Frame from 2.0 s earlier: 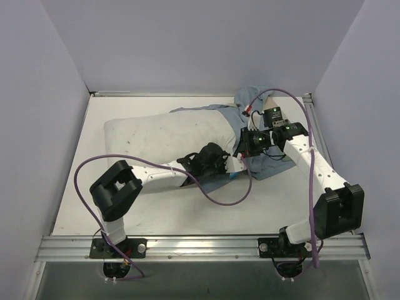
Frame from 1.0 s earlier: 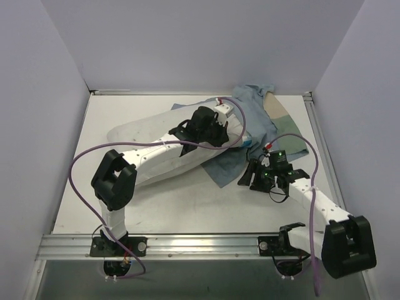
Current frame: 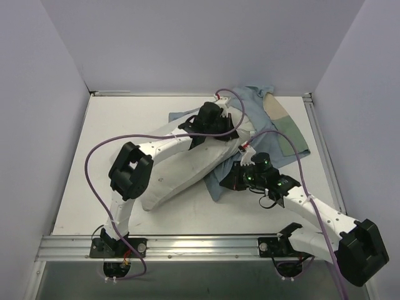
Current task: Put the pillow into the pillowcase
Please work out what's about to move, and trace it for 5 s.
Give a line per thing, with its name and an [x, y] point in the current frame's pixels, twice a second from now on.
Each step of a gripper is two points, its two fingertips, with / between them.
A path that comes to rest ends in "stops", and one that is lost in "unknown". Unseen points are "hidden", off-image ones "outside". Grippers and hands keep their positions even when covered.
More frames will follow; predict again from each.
white pillow: [180, 155] [172, 157] [170, 157] [170, 157] [168, 158] [163, 159] [161, 159] [166, 173] [167, 174] [171, 174] [181, 169]
blue, green and tan pillowcase: [258, 136] [248, 134] [246, 134] [246, 134] [243, 136] [245, 140] [245, 141] [247, 161] [250, 161] [251, 160] [257, 154]
left gripper: [236, 139]/[238, 136] [227, 159]/[229, 156] [225, 164]/[227, 161] [223, 163]/[226, 160] [213, 161]/[216, 158] [197, 159]/[210, 156] [177, 149]/[191, 147] [189, 152]/[194, 150] [170, 138]/[185, 133] [177, 142]/[185, 140] [188, 139]/[192, 138]
right gripper: [219, 183]/[223, 186] [243, 160]/[248, 167] [242, 149]/[249, 161] [240, 151]/[243, 154] [217, 156]/[220, 159] [223, 169]/[226, 171] [220, 165]/[223, 167] [197, 155]/[200, 157] [212, 177]/[215, 181] [214, 174]/[220, 176] [223, 143]/[236, 145]

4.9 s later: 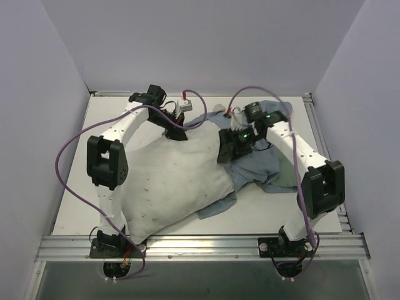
white pillow: [179, 174] [187, 156] [191, 157] [193, 158] [192, 158] [189, 160] [179, 158] [170, 157] [166, 151] [163, 141] [173, 145]
blue, green and tan pillowcase: [255, 155] [262, 153] [265, 165] [266, 171] [263, 171] [259, 169] [242, 149] [229, 138] [219, 130] [210, 118] [218, 120]
left gripper: [182, 141]/[188, 139] [201, 136]/[205, 135] [203, 140]/[206, 139] [204, 142]/[207, 141] [206, 142]/[209, 141] [206, 147]/[209, 146] [180, 132]/[184, 129] [166, 146]/[177, 135] [173, 162]/[185, 151] [188, 166]/[192, 162] [188, 162]/[192, 159]
right gripper: [217, 161]/[230, 161] [238, 94]/[252, 103] [237, 115]/[244, 120] [229, 129]/[237, 129] [219, 127]/[225, 129] [199, 119]/[202, 121] [204, 95]/[213, 99] [217, 130]/[231, 133] [225, 159]/[240, 161] [231, 162]/[247, 164] [221, 166]/[235, 170]

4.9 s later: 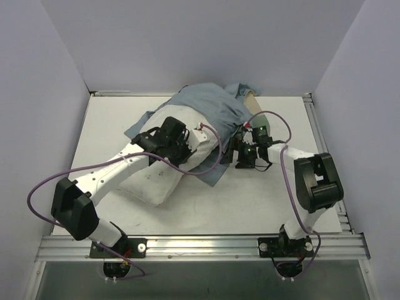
white pillow: [171, 145] [179, 146] [186, 148] [185, 151] [181, 154] [177, 162] [176, 167] [182, 160] [195, 147] [199, 168] [194, 164]
blue, green and tan pillowcase: [214, 119] [230, 125] [244, 132] [248, 142] [243, 146] [236, 153] [242, 159] [247, 154] [260, 148] [262, 163] [252, 155]
left gripper: [187, 161]/[191, 157] [191, 165]/[195, 161] [192, 167]/[198, 164] [178, 166]/[191, 157] [171, 161]/[179, 155] [162, 149]/[169, 145] [154, 138]/[165, 134] [173, 137]/[177, 136] [186, 129]/[189, 127] [192, 148]/[194, 145] [191, 144]/[193, 141]
right gripper: [221, 163]/[236, 167] [221, 175]/[232, 179] [222, 178]/[231, 182] [226, 133]/[237, 136] [208, 134]/[213, 136] [197, 157]/[200, 159] [208, 174]/[211, 177] [222, 147]/[228, 153] [250, 88]/[263, 99] [227, 120]/[237, 122] [210, 114]/[213, 117]

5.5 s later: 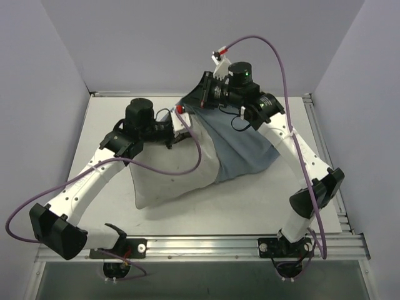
white pillow: [186, 156] [182, 159] [176, 162] [171, 161] [183, 150] [191, 145] [199, 149] [204, 155] [205, 167] [204, 174] [198, 178]
blue, green and tan pillowcase: [236, 141] [229, 130] [223, 122] [222, 122] [233, 118] [241, 117] [247, 124] [257, 131] [258, 138] [258, 142] [260, 159]
left gripper: [189, 137]/[192, 134] [169, 150]/[178, 143] [168, 180]/[187, 169] [197, 191]/[207, 182] [202, 157]/[208, 152] [203, 138]/[208, 135] [210, 147]/[215, 144] [199, 159]/[211, 152] [186, 166]/[199, 161] [183, 167]/[191, 164] [181, 164]/[185, 161]
right gripper: [182, 101]/[185, 104] [200, 129]/[209, 134] [217, 164]/[230, 165] [218, 162]/[232, 162] [230, 165]/[245, 171] [229, 165]/[238, 171] [232, 171]/[234, 174] [249, 179]/[251, 182] [240, 156]/[248, 160] [232, 144]/[239, 148] [221, 152]/[225, 155]

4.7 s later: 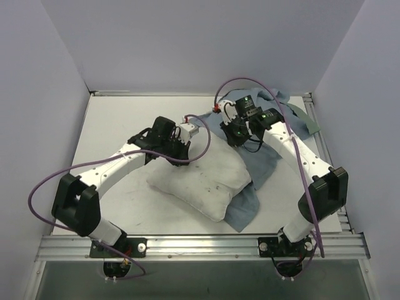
white pillow: [202, 174] [194, 181] [190, 186] [190, 187] [189, 189] [181, 176] [184, 170] [189, 171] [188, 168] [188, 167] [189, 164]
blue, green and tan pillowcase: [258, 142] [261, 174] [262, 185] [261, 185] [257, 184] [239, 163] [239, 152] [237, 143] [226, 124] [225, 121] [230, 132]
left gripper: [184, 166]/[189, 163] [178, 162]/[181, 159] [175, 165]/[178, 162] [163, 173]/[176, 165] [168, 172]/[173, 168] [168, 156]/[171, 153] [158, 163]/[170, 153] [167, 191]/[179, 185] [181, 175]/[186, 172] [182, 173]/[187, 171] [189, 161]/[193, 159]
right gripper: [229, 144]/[233, 146] [215, 159]/[218, 162] [201, 164]/[209, 165] [205, 144]/[220, 139] [195, 134]/[200, 136] [180, 112]/[183, 115] [186, 132]/[198, 131] [228, 176]/[240, 172] [214, 166]/[225, 169] [220, 151]/[226, 154] [213, 158]/[217, 160]

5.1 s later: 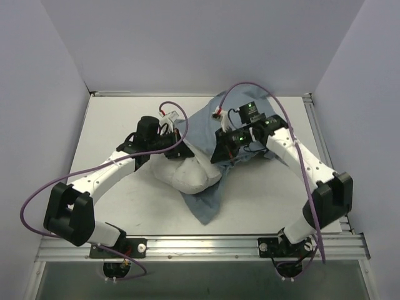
white pillow: [190, 163] [197, 149] [189, 144] [197, 147] [240, 166] [208, 176] [201, 179] [200, 176] [197, 170] [195, 167] [195, 165]
blue, green and tan pillowcase: [231, 135] [249, 130] [250, 124] [254, 121] [270, 111] [255, 161] [255, 171] [255, 168] [250, 164] [252, 160] [258, 159]
left gripper: [191, 157]/[194, 155] [186, 169]/[202, 164] [194, 187]/[211, 181] [201, 159]/[205, 155] [211, 122]/[214, 120] [149, 142]/[159, 135] [153, 172]/[165, 165] [163, 184]/[175, 176] [161, 176]/[168, 165] [160, 179]/[173, 167] [161, 175]/[174, 165]
right gripper: [211, 161]/[214, 163] [214, 148]/[225, 148] [229, 177]/[239, 182] [218, 162]/[221, 165] [223, 103]/[226, 107] [196, 130]/[208, 131] [197, 167]/[217, 177] [197, 172]/[214, 186] [188, 144]/[194, 149] [202, 133]/[212, 137] [182, 144]/[205, 151]

